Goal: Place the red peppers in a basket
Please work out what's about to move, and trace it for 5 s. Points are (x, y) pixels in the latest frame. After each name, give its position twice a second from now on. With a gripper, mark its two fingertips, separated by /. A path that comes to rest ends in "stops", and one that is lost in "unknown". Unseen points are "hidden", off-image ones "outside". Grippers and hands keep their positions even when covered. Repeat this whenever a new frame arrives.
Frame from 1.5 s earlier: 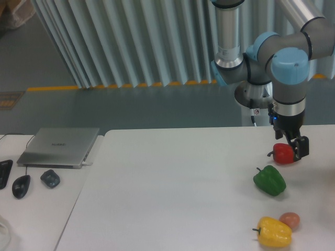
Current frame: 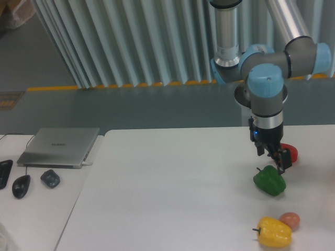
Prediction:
red bell pepper: (285, 154) (285, 154) (285, 154) (285, 154) (285, 154) (285, 154) (285, 154) (285, 154) (285, 154) (289, 155) (297, 151)
gripper: (281, 173)/(262, 156) (282, 173)/(266, 155) (284, 168)/(276, 147) (292, 159)/(284, 136) (291, 160)/(284, 137) (290, 163)/(284, 140) (288, 163)/(283, 139) (288, 164)/(283, 141) (288, 163)/(284, 144) (291, 161)/(288, 148) (298, 155)/(293, 142)

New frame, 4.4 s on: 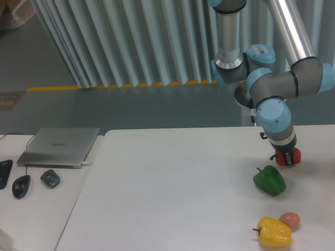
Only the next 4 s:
red bell pepper: (288, 156) (293, 151) (310, 151) hidden hidden hidden hidden hidden hidden
gripper: (290, 162)/(287, 148) (296, 156)/(292, 143) (317, 155)/(310, 143) outside outside outside outside outside (334, 163)/(314, 143)

